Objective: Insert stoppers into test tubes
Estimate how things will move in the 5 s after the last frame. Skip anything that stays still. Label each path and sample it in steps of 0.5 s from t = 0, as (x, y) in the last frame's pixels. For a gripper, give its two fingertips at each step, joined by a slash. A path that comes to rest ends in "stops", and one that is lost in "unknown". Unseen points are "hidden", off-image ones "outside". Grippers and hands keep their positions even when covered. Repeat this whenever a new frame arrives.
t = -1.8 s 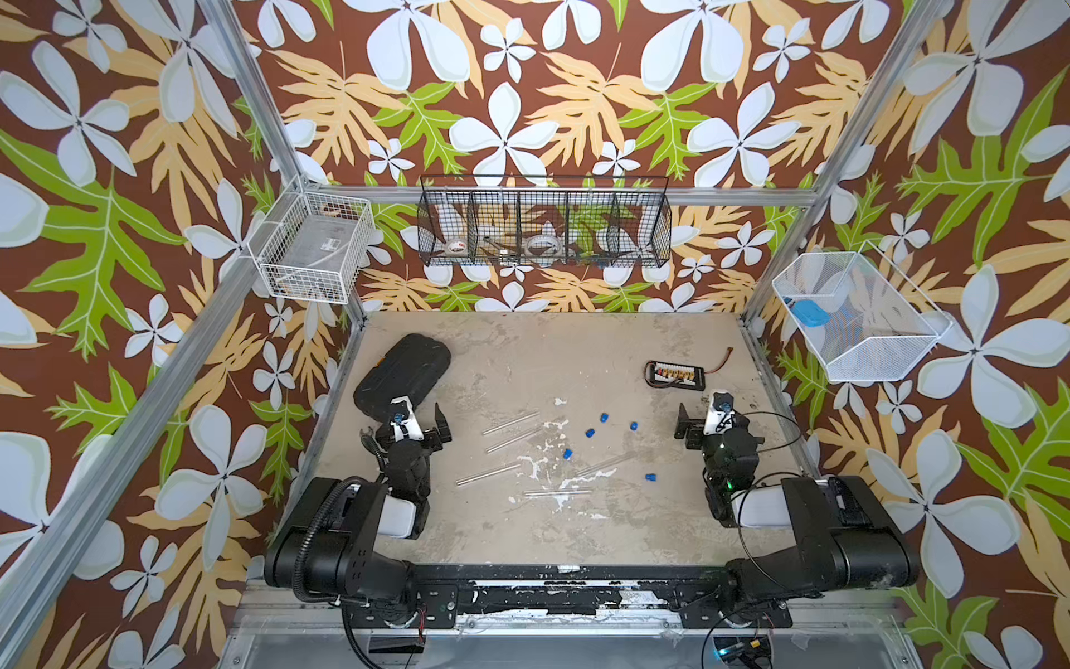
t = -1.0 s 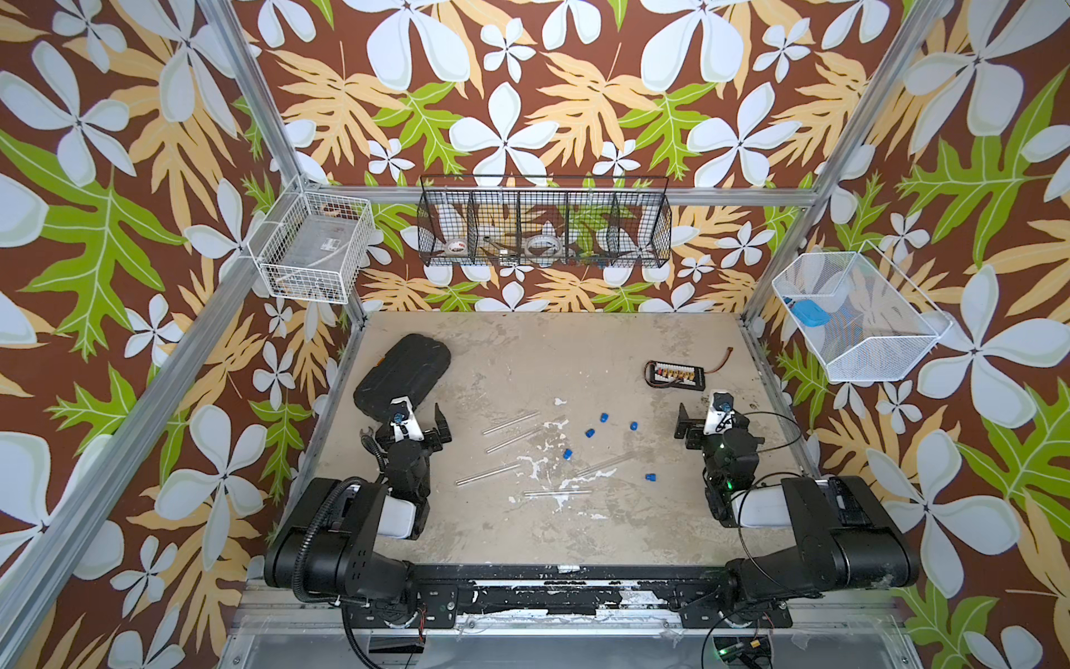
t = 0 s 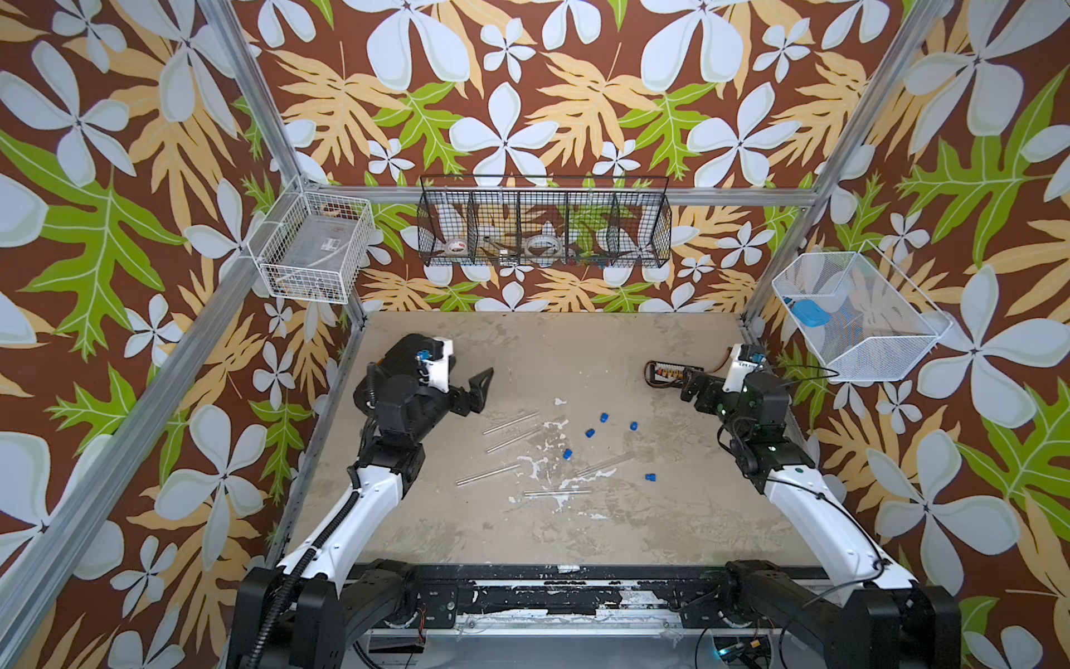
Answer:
clear test tube: (555, 495) (555, 495) (555, 495) (555, 495) (555, 495) (555, 495) (549, 497) (557, 488) (567, 477) stops
robot's left gripper: (458, 360)/(492, 370) (530, 430)/(543, 465) (557, 472)/(558, 494) (562, 483)/(562, 499) (557, 489)/(557, 501) (557, 494)/(557, 501) (555, 495)/(555, 500) (556, 480)/(556, 486) (559, 464)/(559, 470) stops
robot's right gripper: (687, 370)/(727, 380) (674, 395)/(710, 403) (675, 397)/(712, 405) (676, 397)/(713, 405) (677, 397)/(713, 405) (677, 397)/(714, 405) (679, 395)/(717, 404) (662, 420)/(687, 429) (601, 464)/(618, 464) (585, 464)/(597, 466) (579, 463)/(588, 465)

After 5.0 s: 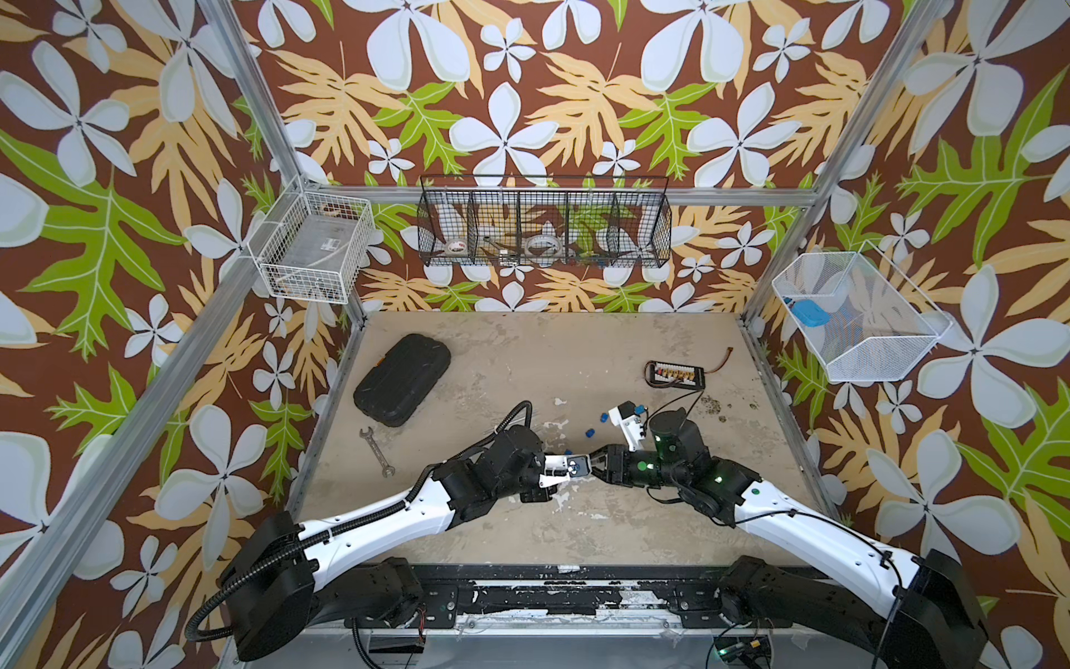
clear test tube: (567, 475) (566, 475) (565, 475) (566, 475) (568, 475) (568, 475) (568, 473) (540, 450) (510, 429) (490, 420) (475, 413)
robot's left gripper: (563, 461)/(564, 466) (563, 460)/(564, 466) (563, 461)/(564, 467) (564, 460)/(565, 466) (564, 458)/(566, 469) (565, 460)/(567, 465) (566, 460)/(567, 466) (543, 443)/(545, 448) (506, 412)/(509, 416) (485, 401)/(489, 405) (480, 398)/(484, 402)
robot's right gripper: (579, 463)/(588, 465) (578, 463)/(584, 464) (579, 463)/(583, 464) (580, 463)/(583, 464) (580, 462)/(583, 462) (579, 463)/(582, 463) (576, 457)/(589, 459) (615, 419)/(639, 417) (608, 407)/(628, 387) (590, 440)/(587, 419) (575, 451)/(568, 435)

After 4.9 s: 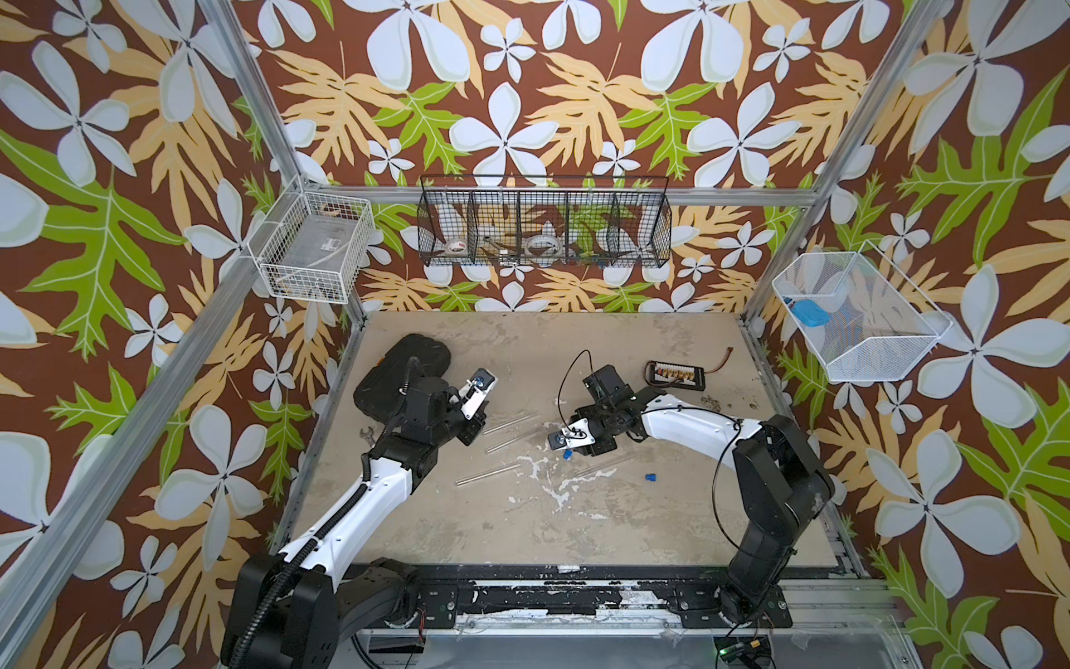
robot's right gripper: (576, 449)/(570, 432) (574, 460)/(567, 444) (573, 459)/(566, 445) (574, 461)/(568, 448) stops

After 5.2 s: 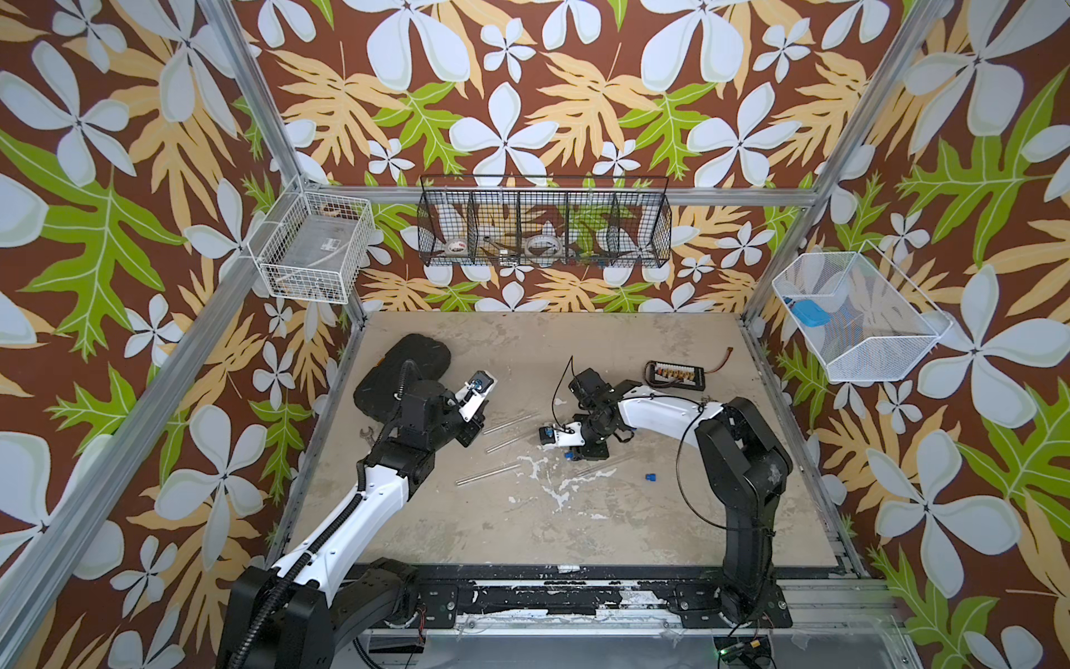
clear test tube: (475, 413) (475, 413) (476, 415) (492, 429) (515, 457) (525, 467) stops
blue stopper: (570, 455) (570, 453) (570, 453) (577, 449) (588, 458) (577, 468) (569, 469) (564, 468) (559, 470) stops
robot's left gripper: (480, 397)/(484, 401) (480, 397)/(484, 401) (481, 399)/(485, 402) (494, 404)/(498, 408) (519, 445)/(520, 451) (521, 457)/(522, 462) stops
robot's right gripper: (575, 460)/(573, 450) (574, 461)/(572, 453) (573, 460)/(572, 454) (577, 449)/(577, 443) (591, 465)/(593, 459) (579, 476)/(581, 469) (569, 474)/(571, 468) (566, 474)/(567, 467) (563, 475)/(564, 468) stops

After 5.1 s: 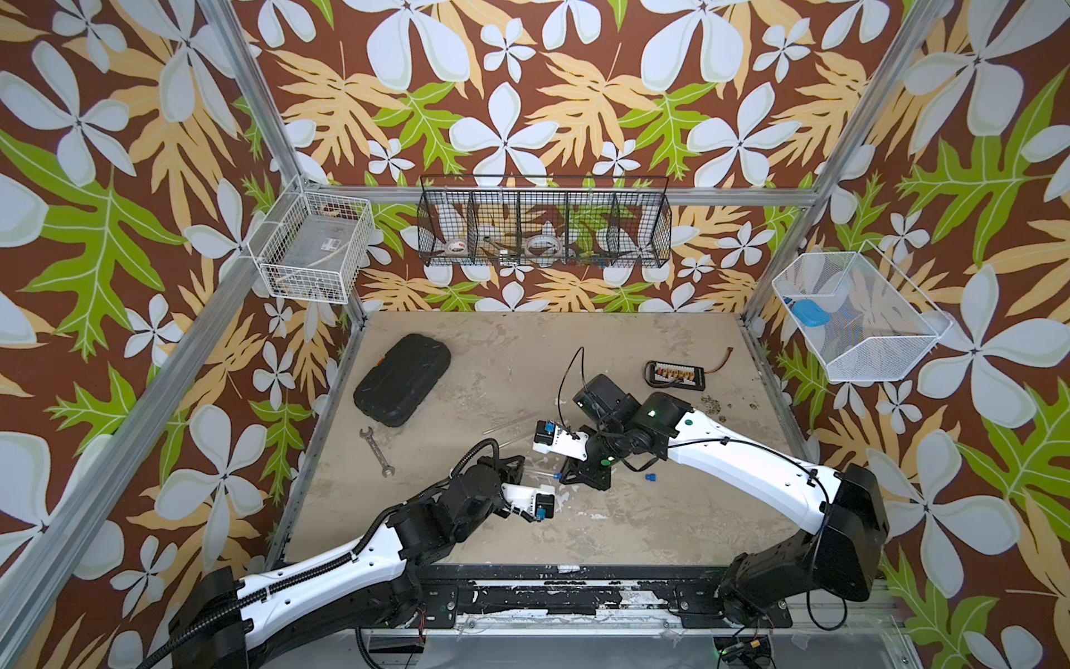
clear test tube: (527, 472) (525, 474) (529, 477) (532, 480) (532, 481) (539, 486) (540, 482) (530, 457) (501, 414) (494, 404) (496, 404)
blue stopper: (557, 477) (555, 479) (558, 483) (560, 487) (559, 488) (567, 491) (569, 482) (558, 448) (528, 403) (521, 393) (523, 392)
robot's left gripper: (523, 461)/(523, 465) (524, 464)/(524, 469) (528, 468)/(528, 473) (533, 472)/(533, 477) (535, 475)/(535, 480) (542, 473)/(542, 478) (545, 468)/(545, 473) (534, 450)/(535, 455) (505, 407)/(507, 411) stops
robot's right gripper: (560, 480)/(561, 475) (559, 483)/(560, 479) (561, 486)/(562, 481) (563, 490)/(563, 486) (558, 490)/(559, 486) (542, 474)/(544, 462) (592, 413)/(603, 398) (607, 407)/(622, 397) (606, 409)/(620, 399) stops

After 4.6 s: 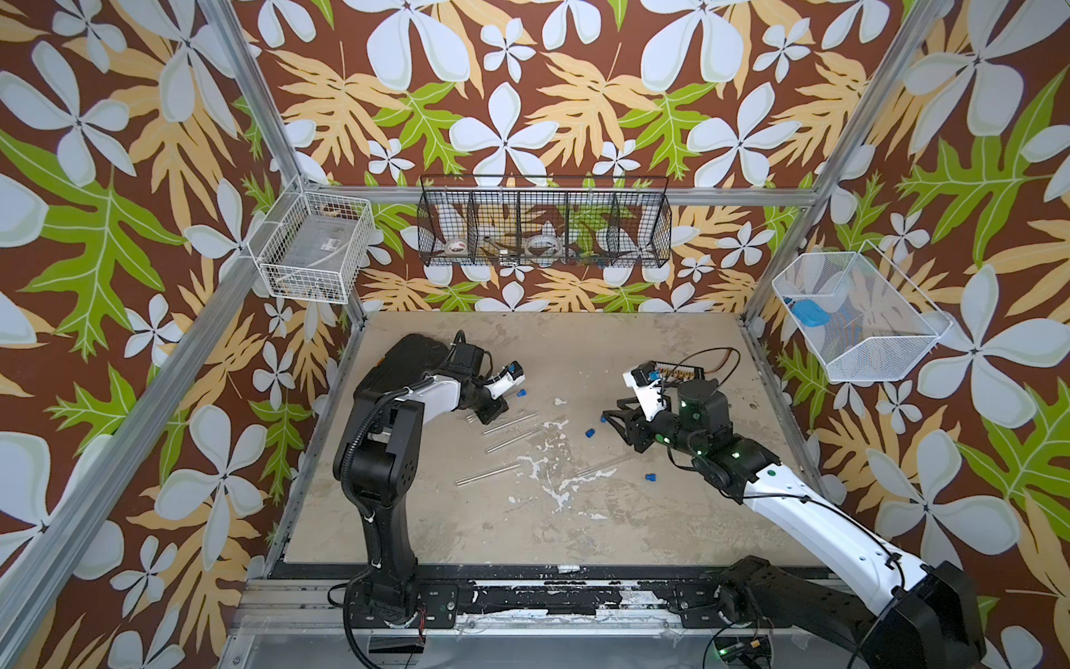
robot's left gripper: (504, 405)/(506, 408) (505, 405)/(507, 408) (506, 404)/(508, 406) (505, 402)/(508, 407) (499, 396)/(506, 405) (490, 402)/(496, 413) (484, 459)/(490, 471) (478, 467)/(484, 480) (481, 472)/(485, 482) stops

